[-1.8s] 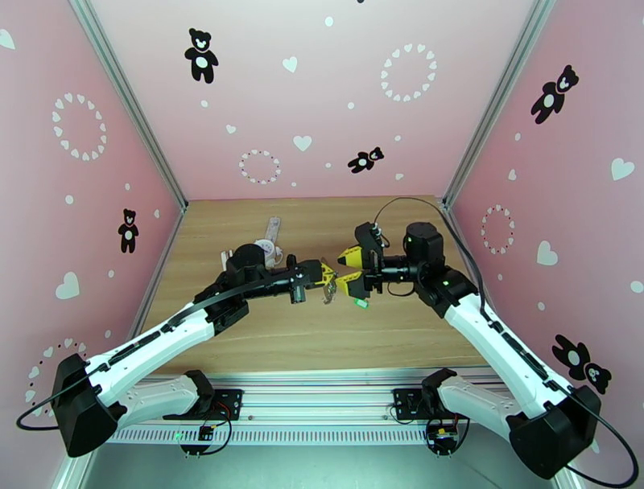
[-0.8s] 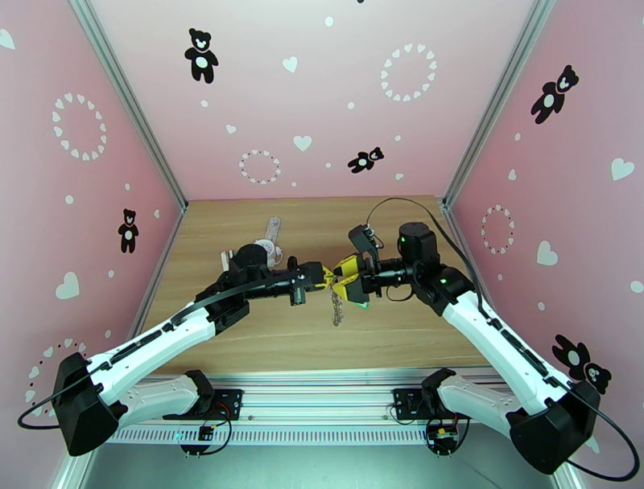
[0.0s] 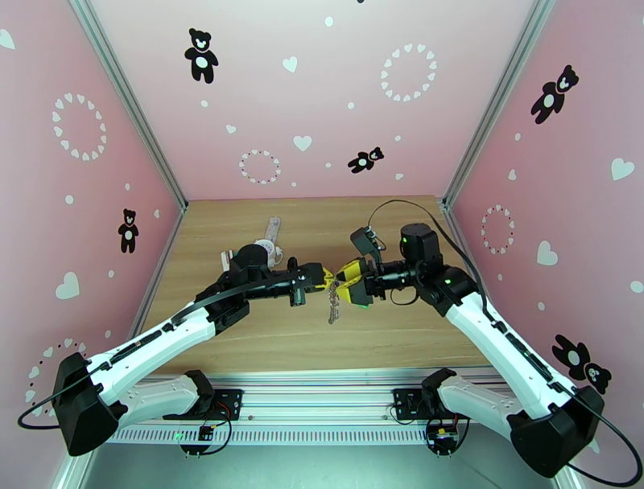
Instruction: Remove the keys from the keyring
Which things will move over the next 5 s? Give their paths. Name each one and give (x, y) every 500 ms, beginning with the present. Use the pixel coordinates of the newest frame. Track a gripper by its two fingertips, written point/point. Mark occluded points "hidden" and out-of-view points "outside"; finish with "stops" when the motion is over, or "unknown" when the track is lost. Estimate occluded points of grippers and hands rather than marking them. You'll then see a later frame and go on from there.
gray metal keyring plate with rings: (333, 292) (332, 290) (332, 290) (333, 288) (333, 287) (333, 288) (334, 288) (335, 287) (336, 285) (339, 280) (341, 276)
key with blue tag: (336, 291) (336, 290) (337, 289) (337, 288) (337, 286) (337, 286) (339, 284) (340, 283) (342, 282) (343, 279) (346, 276)
left gripper: (337, 279)/(337, 277) (336, 278)/(336, 276) (336, 277)/(336, 275) (336, 275)/(336, 273) (336, 275)/(336, 273) (337, 275)/(337, 273) (338, 274)/(338, 272) (339, 273)/(339, 271) (341, 272)/(341, 270) (343, 269)/(343, 267) (344, 266)/(343, 264)
right gripper: (335, 289)/(335, 276) (334, 284)/(334, 276) (334, 280)/(334, 276) (334, 278)/(334, 275) (334, 277)/(334, 275) (335, 277)/(335, 275) (336, 276)/(336, 274) (339, 274)/(339, 272) (341, 272)/(341, 270) (343, 270)/(343, 268) (346, 267)/(346, 265)

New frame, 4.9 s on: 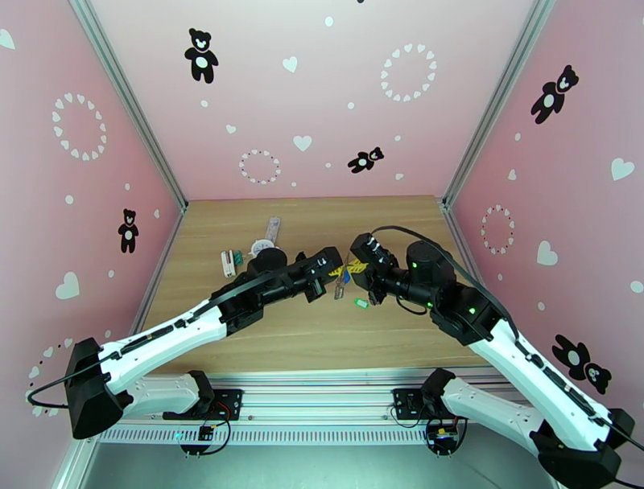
gray metal keyring plate with rings: (341, 277) (341, 276) (341, 275) (341, 274) (340, 274) (337, 284) (338, 284) (344, 280) (344, 287) (343, 292) (343, 294)
left gripper: (344, 267)/(343, 265) (343, 264)/(342, 262) (343, 262)/(342, 260) (342, 261)/(341, 259) (342, 262)/(341, 260) (332, 263)/(324, 248) (332, 276)/(324, 259) (341, 283)/(336, 264) (346, 283)/(342, 263) (350, 282)/(347, 262) (350, 280)/(348, 265)

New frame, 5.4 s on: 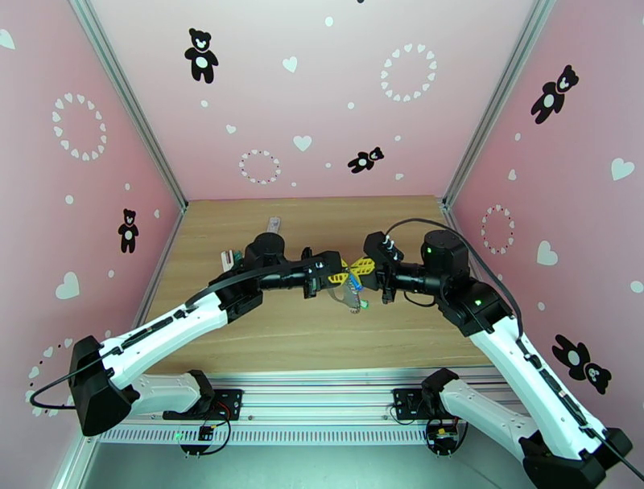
gray metal keyring plate with rings: (345, 293) (347, 287) (346, 282) (344, 280) (343, 279) (343, 280) (345, 285) (339, 290) (339, 298) (343, 301) (347, 300)
left gripper: (349, 275)/(348, 269) (346, 273)/(346, 270) (345, 272)/(345, 269) (344, 272)/(344, 269) (344, 271)/(344, 268) (343, 269)/(342, 266) (340, 272)/(335, 258) (339, 282)/(334, 260) (343, 290)/(340, 266) (346, 291)/(345, 269) (348, 291)/(347, 272)

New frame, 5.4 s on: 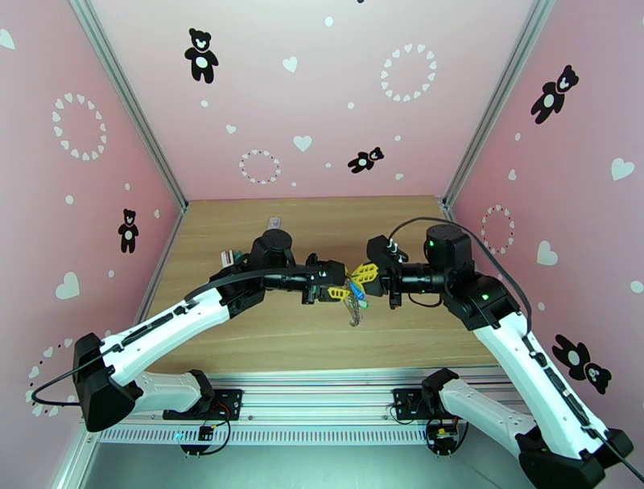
gray metal keyring plate with rings: (350, 300) (349, 295) (349, 290) (347, 291) (344, 302) (341, 313) (339, 321) stops
key with blue tag: (357, 291) (356, 288) (355, 285) (354, 282) (353, 279) (353, 276) (356, 276) hidden (354, 277) stops
left gripper: (350, 292)/(349, 274) (349, 286)/(348, 274) (347, 280)/(346, 274) (345, 277)/(344, 272) (344, 278)/(342, 268) (342, 279)/(340, 264) (335, 281)/(329, 263) (330, 274)/(316, 262) (329, 272)/(312, 264) (325, 267)/(302, 258) (320, 260)/(290, 251)
right gripper: (350, 278)/(350, 276) (348, 277)/(348, 275) (346, 276)/(346, 274) (346, 274)/(346, 272) (347, 270)/(347, 268) (348, 265)/(348, 263) (355, 265)/(355, 263) (366, 269)/(367, 267) (358, 271)/(359, 269) (360, 262)/(374, 258) (366, 251)/(396, 243)

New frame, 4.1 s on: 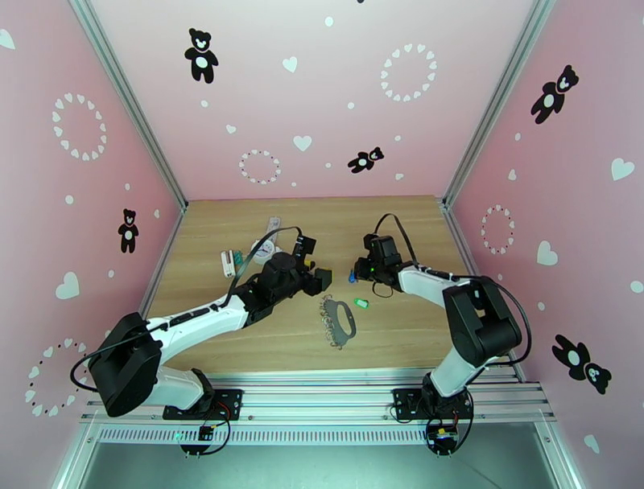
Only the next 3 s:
left gripper: (329, 273)/(311, 265) (324, 265)/(299, 257) (311, 260)/(280, 253) (265, 261)/(228, 263) (229, 262)/(188, 270) (232, 259)/(191, 267) (234, 258)/(193, 265)
right gripper: (355, 272)/(356, 270) (361, 260)/(379, 255) (369, 252)/(400, 246) (382, 261)/(415, 257) (392, 267)/(427, 265) stops

